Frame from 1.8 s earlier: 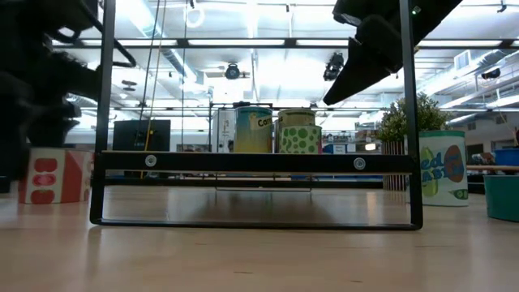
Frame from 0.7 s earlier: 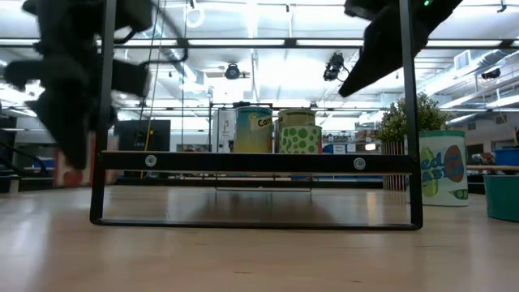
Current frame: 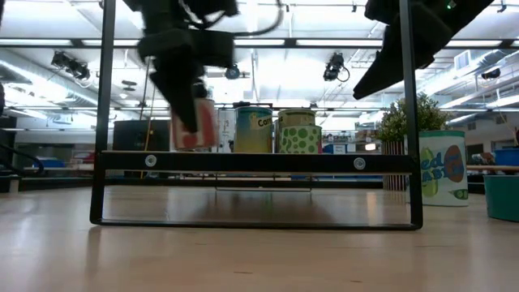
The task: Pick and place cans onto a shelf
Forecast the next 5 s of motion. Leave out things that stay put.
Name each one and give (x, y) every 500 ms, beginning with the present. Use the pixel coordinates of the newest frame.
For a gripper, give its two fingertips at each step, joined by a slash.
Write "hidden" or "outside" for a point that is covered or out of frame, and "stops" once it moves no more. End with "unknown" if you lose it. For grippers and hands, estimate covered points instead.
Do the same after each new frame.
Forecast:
red and white tomato can: (195, 124) (223, 137) (221, 136) (224, 139) (224, 139) (230, 139) (251, 140) (255, 141) stops
robot's left gripper: (201, 138)/(196, 133) (230, 154)/(222, 153) (229, 150)/(221, 147) (243, 133)/(230, 143) (232, 101)/(217, 106) (211, 115)/(205, 133) (223, 115)/(230, 133) (239, 108)/(244, 128) (242, 108)/(254, 133) (245, 101)/(249, 124) (218, 73)/(219, 83)
robot's right gripper: (356, 93)/(355, 97) (354, 91)/(354, 96) (351, 87)/(351, 93) (351, 87)/(351, 93) (350, 85)/(350, 91) (348, 81)/(348, 90) (351, 81)/(349, 91) (349, 90)/(348, 101) (349, 89)/(347, 100) (369, 101)/(359, 111) (420, 133)/(398, 133)

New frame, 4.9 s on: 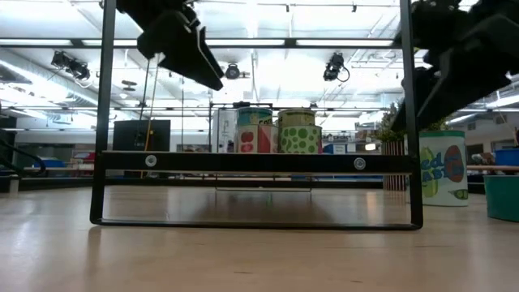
tall white vegetable can: (435, 168) (435, 168) (435, 168) (435, 168) (421, 151) (392, 108) (344, 102) (311, 119) (309, 127) stops
robot's left gripper: (224, 77)/(225, 89) (208, 60)/(209, 63) (199, 79)/(198, 78) (198, 75)/(197, 73) (199, 74)/(199, 70) (200, 76)/(199, 68) stops
robot's right gripper: (416, 126)/(393, 130) (426, 126)/(406, 129) (467, 128)/(440, 134) (476, 169)/(451, 170) (434, 163)/(418, 166) (397, 109)/(383, 118) (345, 92)/(334, 106) (299, 121)/(300, 129) (300, 128)/(305, 134) (301, 119)/(306, 127) (303, 96)/(306, 106)

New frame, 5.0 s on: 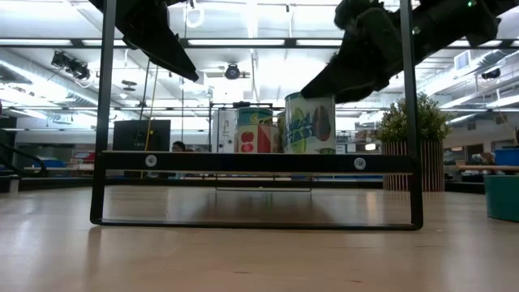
short teal can: (517, 198) (517, 198) (517, 198) (517, 198) (509, 197) (461, 175) (391, 138) (347, 120) (343, 133) (339, 139) (338, 139)
robot's right gripper: (303, 96)/(306, 106) (383, 64)/(358, 87) outside/(444, 149) outside/(474, 178) outside/(475, 198) (508, 184)/(445, 171) (370, 124)/(346, 127) (338, 114)/(323, 123) (336, 134)/(320, 140) (330, 120)/(313, 126) (331, 85)/(315, 93)

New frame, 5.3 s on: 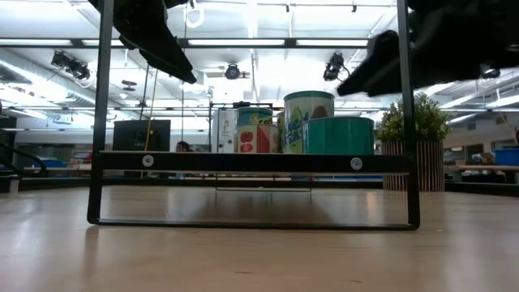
robot's left gripper: (196, 81)/(193, 71) (196, 81)/(193, 70) (196, 81)/(193, 70) (196, 82)/(194, 70) (197, 79)/(192, 67) (191, 40)/(181, 16) (175, 49)/(168, 26) (158, 59)/(153, 39) (149, 64)/(142, 47) (145, 67)/(148, 55) (145, 69)/(148, 57)
robot's right gripper: (363, 91)/(337, 91) (391, 111)/(365, 96) (378, 126)/(360, 112) (371, 148)/(355, 130) (359, 109)/(348, 100) (375, 73)/(362, 78) (364, 50)/(353, 63) (374, 45)/(367, 59) (384, 50)/(385, 62) (386, 44)/(390, 61) (388, 52)/(396, 69)

